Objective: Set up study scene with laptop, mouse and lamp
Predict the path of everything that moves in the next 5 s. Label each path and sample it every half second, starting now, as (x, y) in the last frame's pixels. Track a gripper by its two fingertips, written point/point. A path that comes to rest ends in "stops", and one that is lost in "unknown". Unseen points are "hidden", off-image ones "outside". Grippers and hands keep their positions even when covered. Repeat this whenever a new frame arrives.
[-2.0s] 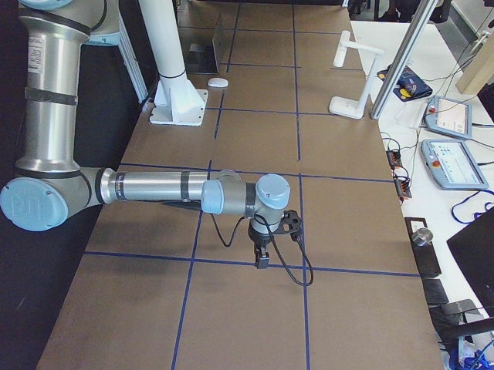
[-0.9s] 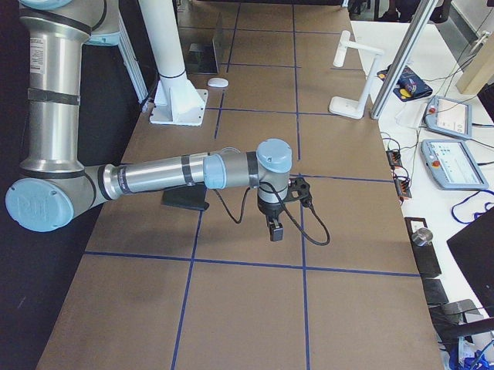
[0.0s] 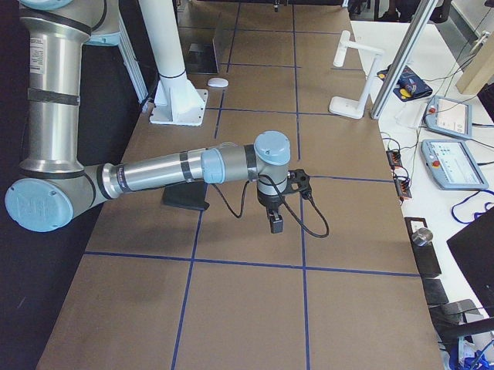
open grey laptop: (208, 51) (208, 51) (208, 51) (208, 51) (208, 51) (208, 51) (208, 52) (207, 54) (217, 53) (237, 51) (253, 61)
robot's left gripper: (283, 8)/(275, 14) (256, 17)/(242, 19) (236, 22)/(220, 20) (234, 23)/(218, 21) (229, 28)/(214, 26) (228, 32)/(213, 29) (226, 34)/(216, 32) (221, 33)/(220, 33) (230, 26)/(229, 26) (252, 20)/(251, 20) (274, 28)/(273, 28)

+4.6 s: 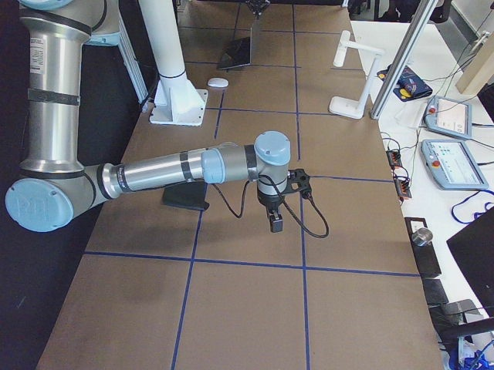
open grey laptop: (242, 50) (255, 63) (269, 77) (281, 87) (285, 88) (289, 89) (292, 90) stops
robot's left gripper: (256, 21)/(255, 21) (278, 30)/(277, 30) (291, 48)/(290, 48) (298, 64)/(297, 64) (300, 65)/(299, 66) (306, 63)/(305, 63) (311, 64)/(310, 64) (317, 54)/(308, 55) (306, 37)/(294, 39) (293, 22)/(280, 26) (279, 14)/(274, 22)
robot's right gripper: (267, 206)/(274, 230) (267, 206)/(275, 230) (267, 206)/(275, 230) (267, 205)/(275, 229) (267, 205)/(275, 229) (267, 206)/(275, 229) (267, 205)/(275, 229) (267, 205)/(275, 229) (267, 203)/(274, 228) (267, 200)/(273, 224) (259, 180)/(262, 203)

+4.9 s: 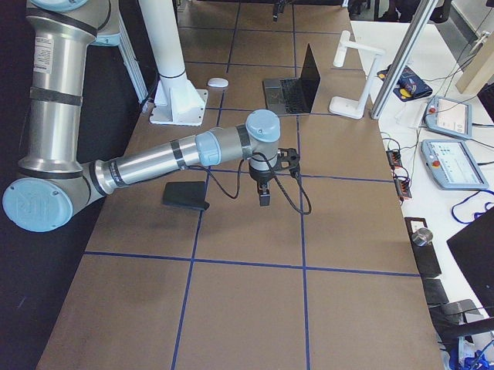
black mouse pad: (184, 195) (184, 195) (184, 195) (184, 195) (184, 195) (185, 195) (185, 193) (191, 186) (206, 174) (235, 160) (262, 145)
robot's left gripper: (280, 15)/(274, 23) (275, 8)/(271, 16) outside/(268, 8) stops
robot's right gripper: (261, 182)/(264, 206) (241, 171)/(241, 194) (223, 170)/(220, 191) (211, 186)/(207, 206) (202, 195)/(199, 214) (200, 203)/(198, 213) (200, 204)/(199, 209) (203, 198)/(203, 199) (228, 178)/(228, 178) (264, 162)/(264, 162) (297, 144)/(297, 145)

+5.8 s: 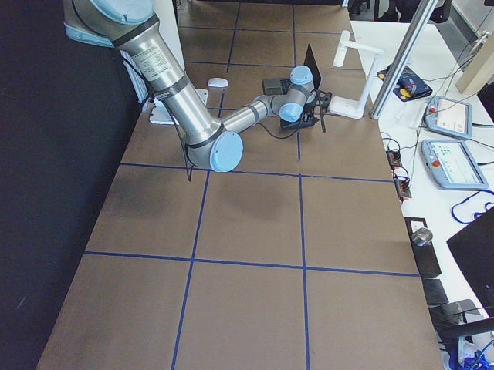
robot's left gripper: outside/(268, 4) outside/(268, 4) outside/(269, 3) (262, 14)/(260, 21) (243, 41)/(241, 50) (223, 59)/(220, 68) (220, 70)/(218, 79) (219, 76)/(217, 85) (218, 78)/(216, 87) stops
robot's right gripper: (311, 120)/(311, 120) (311, 116)/(308, 126) (314, 125)/(314, 141) (311, 153)/(318, 170) (284, 202)/(295, 225) (261, 219)/(270, 245) (261, 215)/(268, 241) stops

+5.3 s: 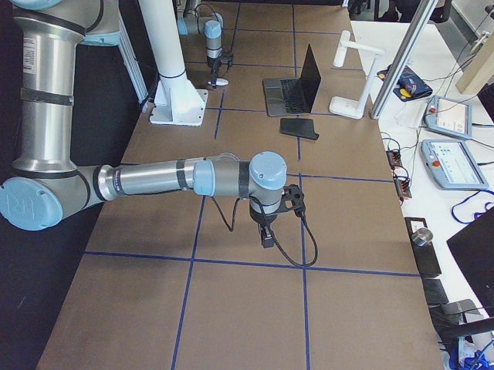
white computer mouse: (218, 82) (218, 82) (218, 82) (218, 82) (225, 81) (232, 80) (253, 89) (269, 100) (285, 112) (298, 123) (298, 126)
robot's left gripper: (217, 81)/(216, 90) (217, 81)/(216, 90) (218, 81)/(216, 91) (217, 83)/(216, 91) (219, 83)/(218, 89) (231, 81)/(230, 87) (250, 87)/(250, 94) (275, 107)/(276, 115) (292, 118)/(294, 125) (295, 120)/(298, 129) (293, 119)/(297, 129)

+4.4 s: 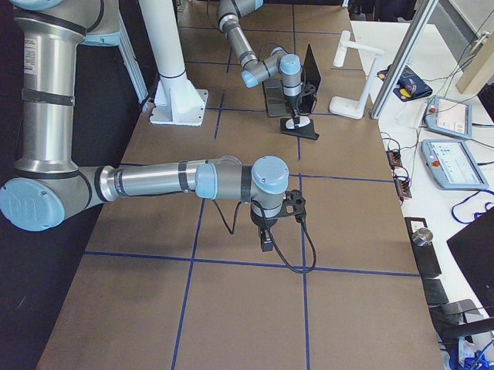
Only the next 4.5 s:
robot's left gripper: (295, 121)/(298, 129) (293, 119)/(297, 130) (290, 113)/(294, 124) (274, 86)/(275, 95) (269, 53)/(266, 61) (275, 15)/(271, 23) outside/(264, 2) outside stops
robot's right gripper: (260, 220)/(265, 246) (260, 221)/(265, 247) (262, 222)/(267, 249) (262, 222)/(267, 248) (263, 225)/(267, 252) (268, 228)/(273, 255) (269, 226)/(274, 253) stops

